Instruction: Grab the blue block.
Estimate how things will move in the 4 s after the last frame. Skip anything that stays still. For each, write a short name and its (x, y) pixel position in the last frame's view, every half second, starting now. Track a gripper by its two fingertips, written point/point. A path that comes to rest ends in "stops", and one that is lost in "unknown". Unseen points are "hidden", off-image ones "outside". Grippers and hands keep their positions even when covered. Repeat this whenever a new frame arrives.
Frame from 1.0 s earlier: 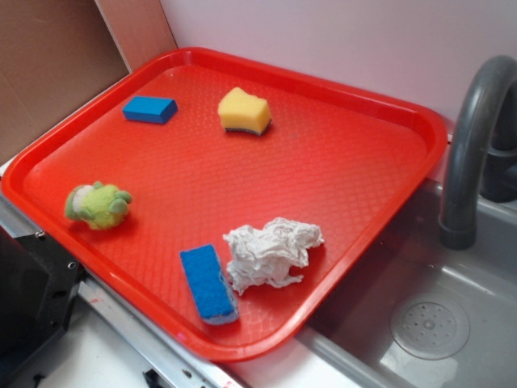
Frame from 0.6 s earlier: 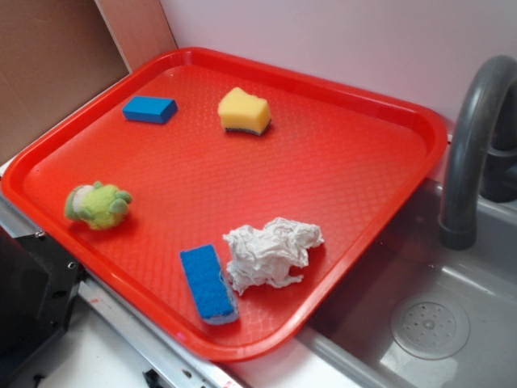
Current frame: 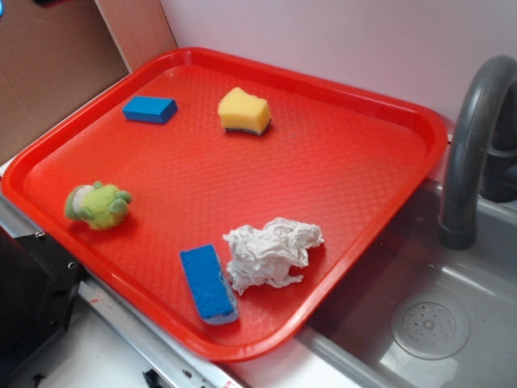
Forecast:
blue block: (150, 109) (150, 109) (150, 109) (150, 109) (150, 109) (151, 111) (144, 78) (126, 11) hidden
robot's right gripper: (8, 16)/outside (94, 57)/(151, 24) (127, 84)/(159, 50) (133, 108)/(150, 77) (144, 130)/(165, 99) (153, 130)/(170, 106) (144, 104)/(171, 81) (115, 8)/outside outside

